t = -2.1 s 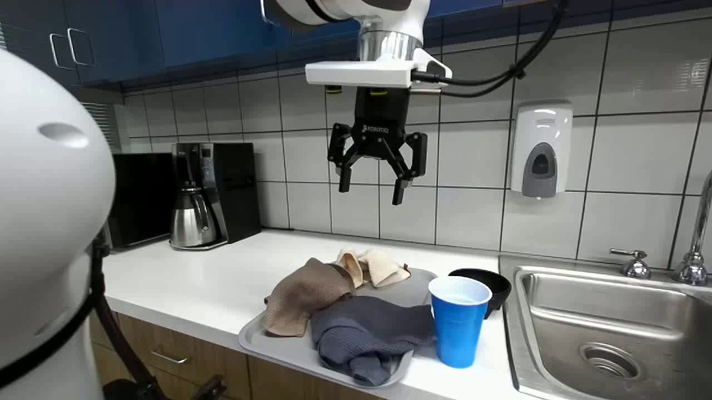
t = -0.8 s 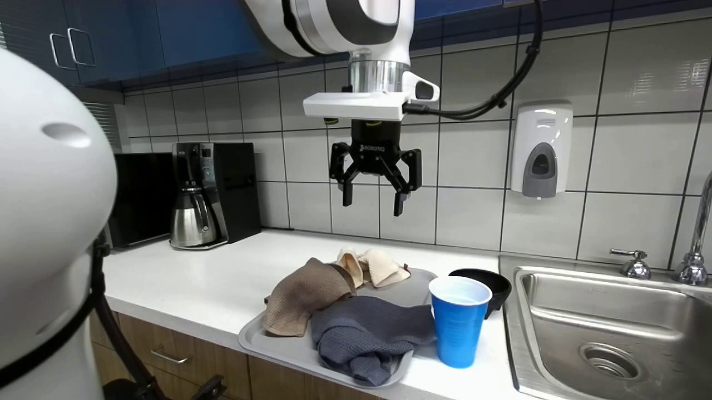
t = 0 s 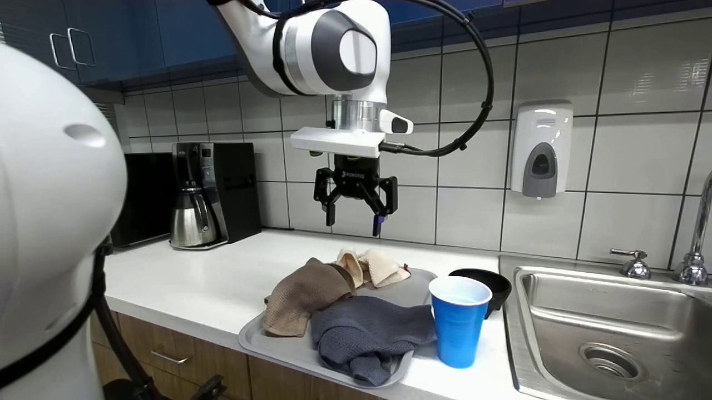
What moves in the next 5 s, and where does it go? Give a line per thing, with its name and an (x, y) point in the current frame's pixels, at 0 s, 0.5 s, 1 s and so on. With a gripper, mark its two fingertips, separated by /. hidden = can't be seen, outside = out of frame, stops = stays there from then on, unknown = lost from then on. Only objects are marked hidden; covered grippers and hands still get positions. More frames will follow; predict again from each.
brown cloth: (307, 296) (307, 296) (307, 296) (307, 296) (306, 297) (306, 299) (306, 301) (307, 298) (309, 277) (291, 260) (267, 244)
gripper: (376, 234)/(333, 226) (363, 243)/(321, 234) (348, 256)/(307, 248) (341, 276)/(301, 268) (339, 285)/(300, 278) (342, 290)/(305, 284) (334, 294)/(319, 291) (331, 288)/(327, 288) (332, 263)/(327, 262) (316, 239)/(311, 239) (287, 228)/(282, 228)

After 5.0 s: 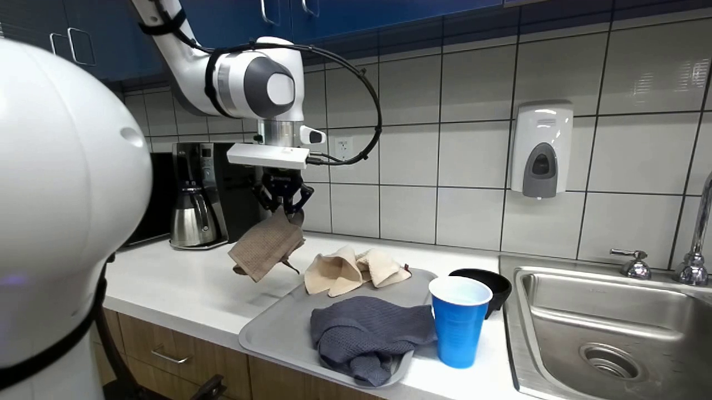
brown cloth: (267, 244) (238, 242) (214, 241) (203, 247) (194, 259) (196, 271) (197, 276) (198, 281) stops
gripper: (287, 228)/(282, 228) (255, 226)/(251, 225) (233, 223)/(228, 223) (219, 230)/(214, 230) (211, 242)/(207, 241) (212, 255)/(208, 255) (213, 263)/(205, 263) (226, 257)/(198, 257) (239, 244)/(204, 243) (252, 234)/(218, 232) (270, 231)/(235, 228)

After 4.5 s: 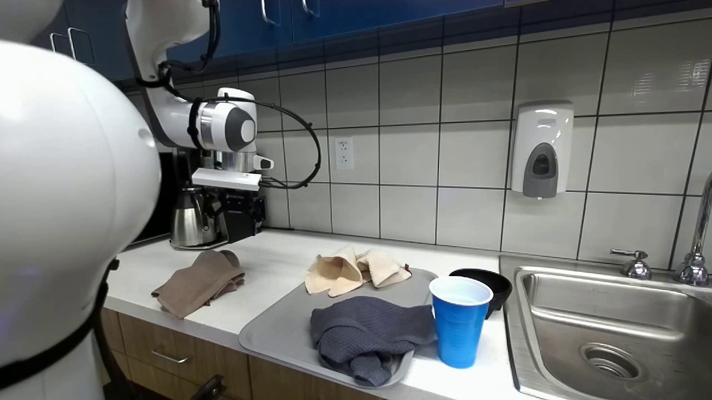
gripper: (253, 234)/(219, 232) (271, 231)/(236, 228) (293, 232)/(258, 229) (329, 233)/(294, 231) (366, 237)/(329, 237) (383, 246)/(345, 247) (387, 254)/(350, 255) (383, 256)/(348, 257) (376, 257)/(343, 258) (371, 263)/(338, 263) (368, 269)/(338, 270)

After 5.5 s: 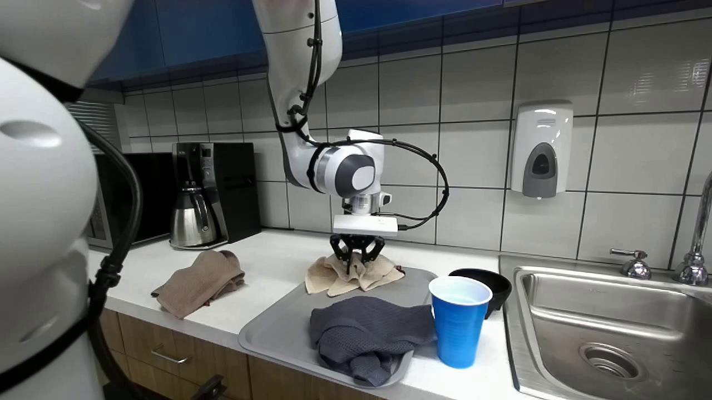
cream cloth: (353, 273) (354, 272) (353, 268) (345, 259) (330, 253) (313, 247) (300, 243) (289, 241) (279, 241) (273, 244) (271, 248)
gripper: (361, 273)/(348, 273) (359, 272)/(357, 272) (360, 263)/(357, 263) (353, 250)/(350, 250) (332, 240)/(330, 240) (312, 233)/(309, 233) (301, 230)/(299, 230) (290, 228)/(288, 228) (279, 229)/(276, 229) (271, 234)/(269, 235) (272, 239)/(263, 240)

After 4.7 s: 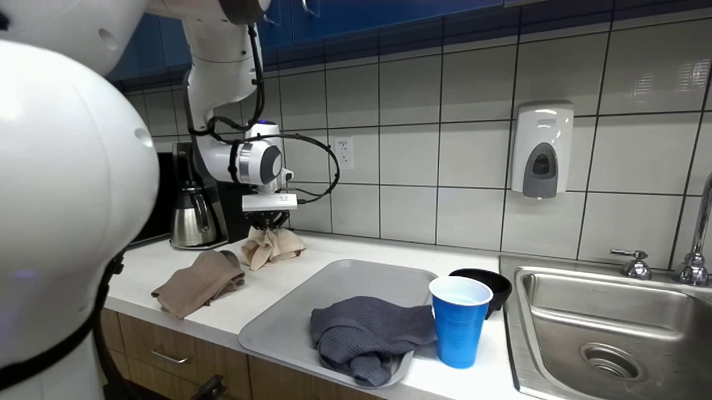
gripper: (269, 238)/(267, 238) (277, 238)/(261, 239) (287, 233)/(259, 235) (296, 231)/(269, 233) (307, 227)/(279, 229) (321, 224)/(291, 227) (333, 220)/(301, 222) (355, 219)/(322, 220) (379, 223)/(343, 223) (387, 232)/(349, 231) (389, 244)/(349, 242)

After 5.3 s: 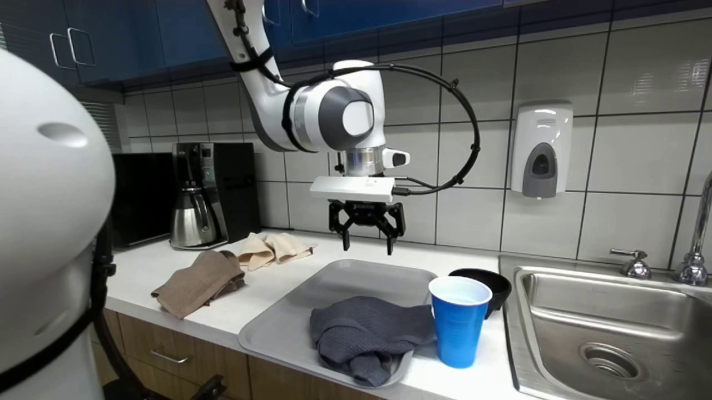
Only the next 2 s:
gripper: (389, 253)/(348, 250) (385, 266)/(344, 263) (381, 275)/(339, 272) (373, 286)/(331, 282) (372, 298)/(330, 295)

